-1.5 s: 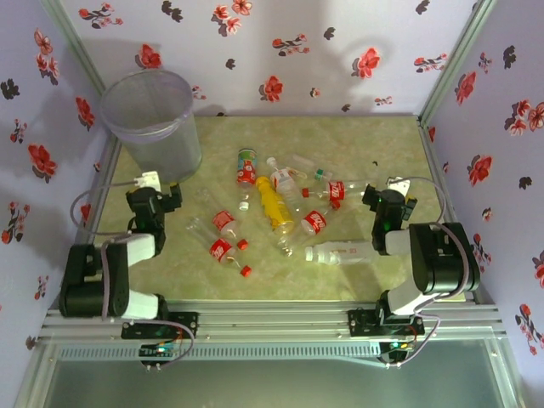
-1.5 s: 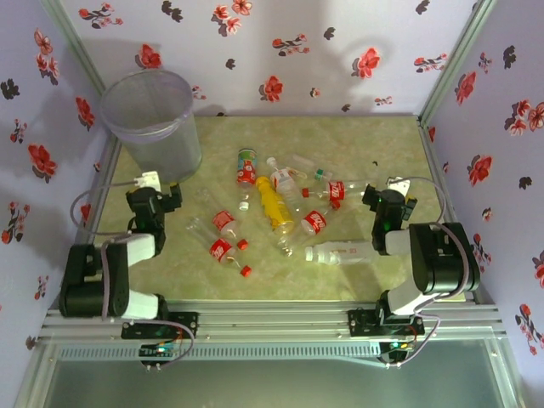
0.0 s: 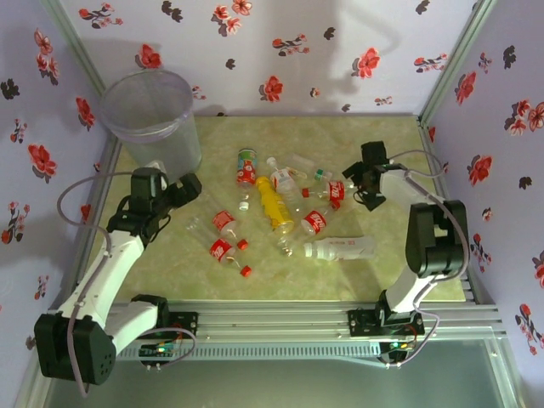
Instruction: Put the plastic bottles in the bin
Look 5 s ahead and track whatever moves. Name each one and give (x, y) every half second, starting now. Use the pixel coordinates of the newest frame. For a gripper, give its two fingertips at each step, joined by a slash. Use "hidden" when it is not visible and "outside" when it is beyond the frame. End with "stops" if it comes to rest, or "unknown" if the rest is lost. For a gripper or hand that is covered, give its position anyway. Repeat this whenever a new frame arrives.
clear Coca-Cola bottle with red cap: (341, 190) (340, 194) (338, 190) (337, 189) (337, 187) (343, 167) (331, 166) (317, 170) (311, 172) (303, 157) (215, 87)
robot's left gripper: (169, 195)/(194, 181) (169, 196)/(195, 183) (171, 195)/(198, 183) (172, 194)/(199, 182) (172, 195)/(199, 183) (202, 166)/(233, 166) (277, 161)/(301, 180) (299, 164)/(320, 185) (303, 168)/(316, 180) (295, 159)/(307, 169) (203, 85)/(221, 89)
robot's right gripper: (351, 178)/(367, 200) (352, 186)/(365, 205) (359, 165)/(368, 182) (344, 170)/(357, 189) (350, 171)/(359, 186) (362, 147)/(370, 160) (351, 148)/(359, 161) (328, 147)/(337, 160) (326, 146)/(334, 159) (336, 131)/(349, 155) (344, 156)/(360, 178)

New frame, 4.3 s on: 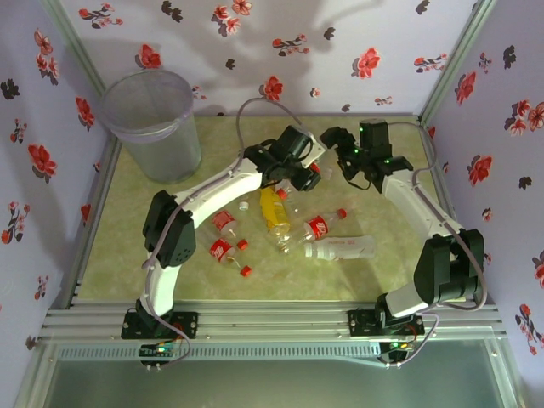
clear Coca-Cola bottle with red cap: (311, 172) (268, 124) (159, 53) (151, 69) (154, 89) (157, 104) (163, 134) (169, 148) stops
robot's left gripper: (302, 167)/(314, 178) (260, 118)/(274, 126) (142, 67)/(160, 64) (150, 88)/(166, 85) (148, 103)/(162, 99) (153, 120)/(167, 116) (146, 122)/(175, 114) (143, 118)/(172, 111) (126, 104)/(159, 98) (87, 130)/(115, 117) (109, 128)/(115, 124)
robot's right gripper: (323, 140)/(336, 162) (349, 134)/(363, 158) (343, 166)/(361, 187) (347, 173)/(367, 192) (347, 178)/(368, 196) (347, 181)/(369, 198) (347, 182)/(369, 200) (349, 184)/(372, 202) (350, 200)/(378, 212) (348, 206)/(378, 216) (349, 206)/(378, 216)

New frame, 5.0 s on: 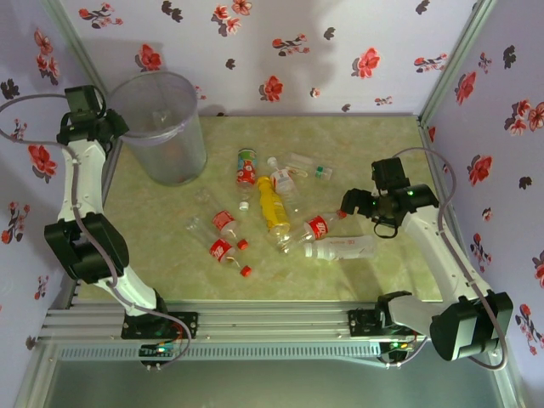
clear Coca-Cola bottle with red cap: (173, 149) (179, 152) (190, 154) (180, 156) (162, 157) (169, 158) stops
frosted white bottle: (342, 248) (342, 248) (342, 248) (342, 248) (342, 248) (342, 248) (342, 248) (342, 248) (342, 249) (342, 250) (330, 219)
translucent bin: (158, 127) (162, 142) (172, 161) (172, 160) (162, 140) stops
clear Coca-Cola bottle with red cap: (221, 218) (222, 218) (226, 219) (234, 219) (238, 216) (242, 214) stops
robot's left gripper: (109, 128)/(115, 124) (112, 148)/(114, 147) (126, 186)/(128, 184) (128, 187)/(130, 186) (112, 145)/(114, 144) (105, 138)/(109, 135) (93, 135)/(119, 121) (97, 116)/(135, 105) (180, 134)/(216, 140) (241, 160)/(270, 174) (298, 197)/(315, 218)
robot's right gripper: (349, 206)/(378, 216) (348, 205)/(377, 215) (343, 203)/(371, 212) (338, 202)/(367, 211) (339, 204)/(367, 213) (333, 194)/(362, 197) (349, 216)/(379, 230) (358, 243)/(379, 267) (355, 243)/(370, 264) (361, 232)/(374, 249) (354, 194)/(368, 211)

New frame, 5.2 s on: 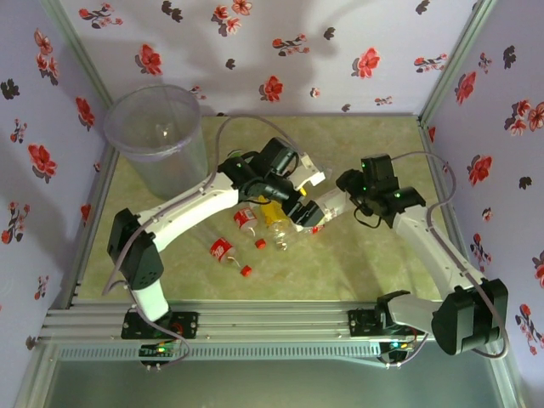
frosted white bottle: (326, 207) (319, 201) (258, 160) (197, 118) (136, 76) (149, 102) (161, 126) (169, 149) (173, 160) stops
robot's left gripper: (306, 196)/(322, 217) (310, 197)/(326, 216) (312, 197)/(321, 207) (270, 148)/(282, 156) (130, 84)/(148, 81) (143, 113)/(159, 108) (166, 135)/(180, 132) (164, 144)/(189, 138) (159, 132)/(188, 127) (138, 111)/(173, 110) (185, 154)/(217, 157)
robot's right gripper: (344, 183)/(358, 198) (334, 175)/(348, 189) (328, 169)/(348, 189) (352, 159)/(372, 181) (346, 181)/(367, 202) (345, 186)/(367, 205) (342, 191)/(366, 209) (336, 197)/(361, 214) (330, 203)/(351, 223) (317, 211)/(339, 231) (314, 213)/(332, 228)

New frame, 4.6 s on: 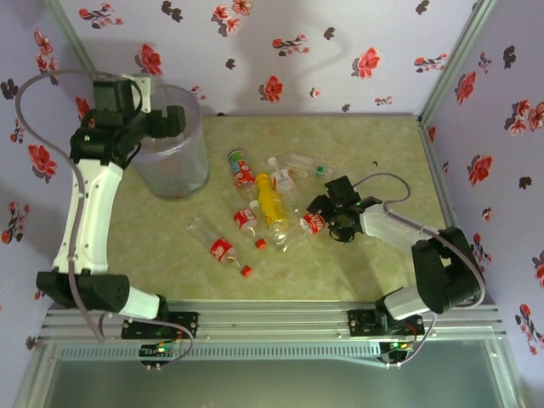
clear Coca-Cola bottle with red cap: (307, 227) (308, 231) (308, 227) (309, 214) (308, 203) (304, 199) (278, 163) (193, 97) (141, 103) (146, 116) (169, 142)
robot's left gripper: (142, 115)/(178, 114) (198, 163)/(228, 167) (229, 179)/(256, 183) (271, 185)/(295, 197) (288, 195)/(311, 207) (300, 199)/(313, 205) (288, 183)/(300, 187) (179, 93)/(195, 92) (123, 109)/(138, 105) (134, 123)/(150, 119) (136, 130)/(162, 122)
robot's right gripper: (315, 211)/(336, 230) (314, 212)/(331, 226) (318, 210)/(331, 220) (327, 186)/(341, 195) (316, 180)/(329, 188) (311, 175)/(327, 185) (338, 163)/(361, 179) (350, 182)/(372, 200) (349, 187)/(371, 205) stops

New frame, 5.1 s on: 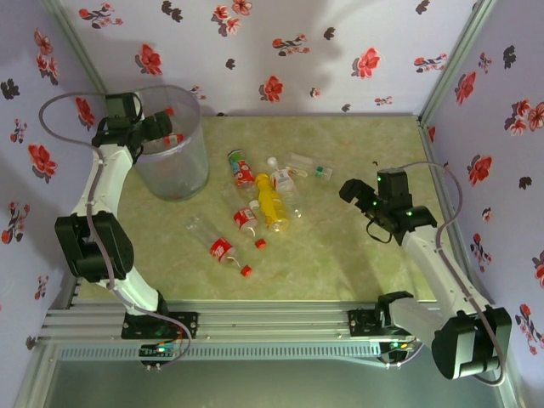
clear bottle with green neck band: (307, 167) (307, 167) (307, 167) (307, 167) (306, 167) (309, 165) (315, 150) (295, 159) (286, 163) (284, 158) (264, 129)
robot's left gripper: (136, 130)/(163, 122) (132, 127)/(161, 119) (143, 148)/(173, 141) (176, 182)/(203, 174) (181, 179)/(207, 170) (190, 176)/(216, 167) (225, 166)/(251, 160) (259, 166)/(283, 162) (273, 166)/(292, 162) (280, 165)/(292, 162) (260, 132)/(272, 128)
robot's right gripper: (347, 191)/(371, 208) (335, 186)/(362, 196) (323, 181)/(344, 164) (316, 177)/(328, 161) (313, 182)/(320, 171) (316, 181)/(322, 174) (315, 169)/(324, 165) (287, 184)/(295, 181) (281, 184)/(288, 181) (276, 186)/(290, 181) (298, 180)/(320, 172)

